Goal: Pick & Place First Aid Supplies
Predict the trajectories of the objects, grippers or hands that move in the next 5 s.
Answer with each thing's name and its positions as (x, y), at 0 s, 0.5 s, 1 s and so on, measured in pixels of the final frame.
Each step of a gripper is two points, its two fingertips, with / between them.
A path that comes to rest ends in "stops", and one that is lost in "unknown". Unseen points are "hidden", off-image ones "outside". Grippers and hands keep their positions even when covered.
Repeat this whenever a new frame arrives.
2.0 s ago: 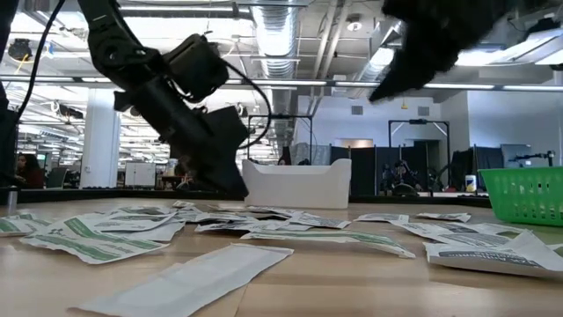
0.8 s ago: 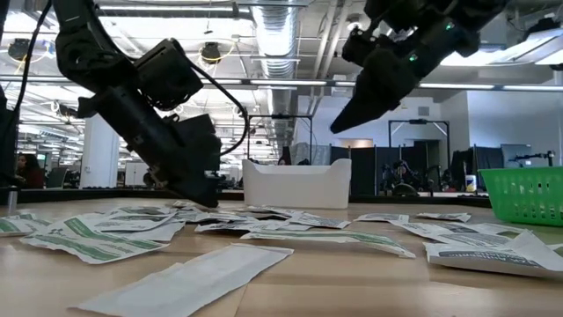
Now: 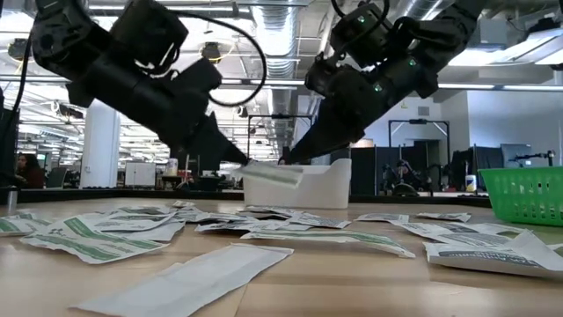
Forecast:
green-striped bandage packet: (268, 174) (280, 154) (283, 142) (287, 129) (337, 119) (387, 108) hidden hidden hidden hidden hidden
robot's left gripper: (250, 160)/(250, 160) (260, 132)/(261, 132) (260, 131)/(260, 131) (268, 114)/(268, 114) (266, 119)/(266, 119) (263, 127)/(264, 127) (264, 135)/(265, 135) (262, 140)/(264, 140) (225, 187)/(227, 189) (183, 169)/(186, 169) (185, 186)/(193, 185)
robot's right gripper: (291, 157)/(290, 160) (288, 146)/(287, 152) (291, 110)/(288, 117) (288, 145)/(287, 150) (297, 147)/(297, 147) (398, 122)/(397, 122) outside (487, 126)/(483, 128) (402, 97)/(401, 98) (385, 133)/(385, 132) (374, 143)/(374, 141)

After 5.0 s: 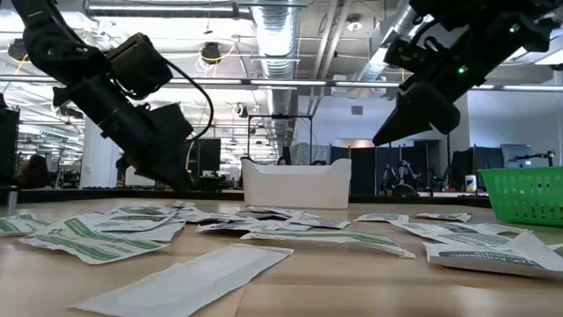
green-striped bandage packet: (183, 205) (181, 203) (200, 175) (237, 127) (268, 108) (279, 117) (292, 124) (371, 127) (486, 131) (558, 144) (548, 157)
robot's left gripper: (185, 186)/(193, 185) (181, 206)/(189, 207) (208, 194)/(208, 194) (262, 96)/(262, 96) (274, 104)/(274, 104) (290, 94)/(290, 94) (297, 95)/(297, 95) (296, 100)/(298, 99) stops
robot's right gripper: (374, 143)/(374, 141) (371, 140)/(372, 139) (362, 130)/(362, 130) (301, 89)/(307, 107) (279, 78)/(283, 95) (286, 102)/(290, 115) (298, 126)/(299, 127) (334, 112)/(334, 112) (523, 130)/(523, 131) outside (561, 144)/outside

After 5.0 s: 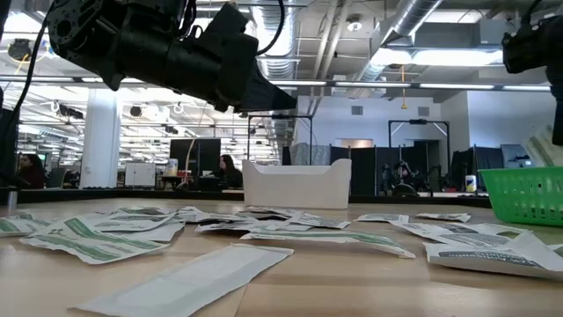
small white wipe packet: (273, 211) (273, 211) (273, 211) (273, 211) (273, 211) (276, 211) (280, 212) (280, 211) (279, 210) (277, 209) (279, 175)
long green-printed packet: (329, 240) (329, 240) (329, 240) (329, 240) (329, 240) (334, 240) (338, 241) (340, 241) stops
robot's left gripper: (295, 103)/(297, 102) (294, 105)/(296, 104) (285, 129)/(287, 128) (280, 148)/(283, 144) (264, 189)/(269, 184) (260, 205)/(266, 200) (261, 206)/(266, 201) (263, 206)/(268, 201) (265, 211)/(270, 207) (274, 205)/(274, 204) (280, 177)/(280, 176)
robot's right gripper: (561, 144)/outside (511, 117)/(508, 121) (397, 63)/(395, 67) (361, 112)/(360, 115) (346, 161)/(344, 163) (322, 193)/(319, 193) (315, 212)/(312, 211) (310, 208)/(307, 207) (307, 227)/(304, 225) (303, 225)/(300, 223) (303, 225)/(302, 224)

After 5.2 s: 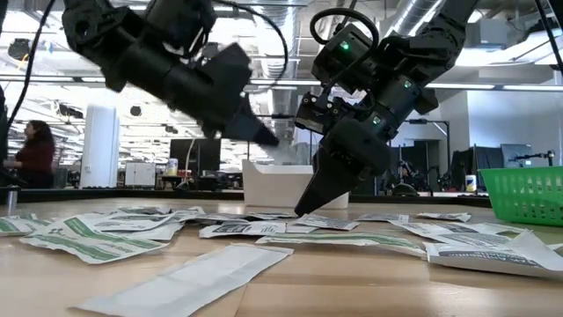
small white wipe packet: (270, 215) (270, 215) (269, 215) (266, 215) (265, 214) (265, 213) (265, 212) (264, 212) (263, 211) (271, 180) (275, 148)
robot's left gripper: (279, 143)/(279, 142) (266, 152)/(268, 152) (291, 105)/(293, 100) (286, 130)/(289, 124) (251, 206)/(254, 203) (262, 177)/(266, 174) (254, 198)/(257, 196) (250, 213)/(257, 209) (253, 213)/(254, 213) (263, 169)/(263, 169) (268, 140)/(268, 140)
robot's right gripper: (305, 226)/(303, 225) (301, 224)/(300, 223) (301, 223)/(299, 223) (292, 212)/(289, 209) (282, 200)/(278, 195) (297, 214)/(295, 211) (297, 214)/(296, 212) (294, 212)/(294, 211) (289, 208)/(288, 206) (292, 211)/(293, 210) (295, 212)/(296, 212)

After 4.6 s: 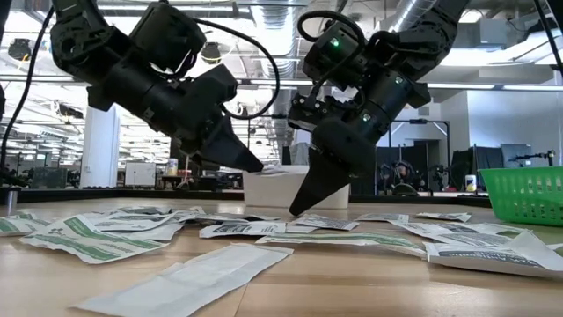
small white wipe packet: (274, 173) (275, 142) hidden hidden hidden hidden hidden hidden hidden hidden hidden
white packet with dark print: (188, 216) (188, 216) (188, 216) (188, 216) (188, 216) (188, 216) (189, 215) (192, 213) (204, 209) (212, 214) (213, 214)
robot's left gripper: (264, 166)/(264, 166) (266, 137)/(266, 137) (262, 145)/(265, 145) (267, 120)/(267, 113) (201, 193)/(201, 192) (198, 199)/(197, 198) (198, 213)/(198, 213) (206, 212)/(206, 212) (220, 188)/(220, 188) (226, 169)/(226, 169) (233, 198)/(234, 197)
robot's right gripper: (294, 212)/(295, 211) (295, 212)/(296, 212) (295, 212)/(296, 212) (294, 212)/(295, 212) (277, 197)/(279, 197) (280, 200)/(282, 200) (279, 199)/(282, 199) (271, 190)/(275, 192) (263, 173)/(265, 182) stops

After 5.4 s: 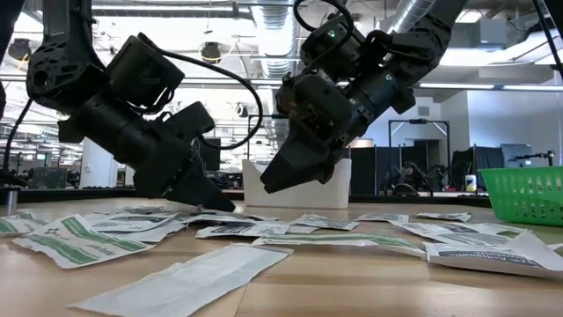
white packet with dark print: (218, 213) (247, 191) (252, 188) (266, 177) (287, 177) (319, 124) hidden hidden hidden hidden hidden
robot's left gripper: (229, 214)/(229, 215) (257, 165)/(257, 165) (263, 158)/(263, 158) (273, 146)/(273, 146) (273, 146)/(273, 146) (273, 144)/(273, 144) (274, 144)/(274, 144) (236, 151)/(237, 150) (166, 170)/(170, 170) (132, 200)/(137, 202) (144, 193)/(148, 191)
robot's right gripper: (265, 176)/(267, 185) (261, 172)/(265, 182) (263, 178)/(267, 185) (266, 180)/(266, 181) (285, 180)/(285, 180) (315, 129)/(315, 128) (307, 136)/(311, 130) (349, 81)/(348, 80) (384, 95)/(381, 97) (373, 102)/(371, 104) (368, 96)/(366, 98)

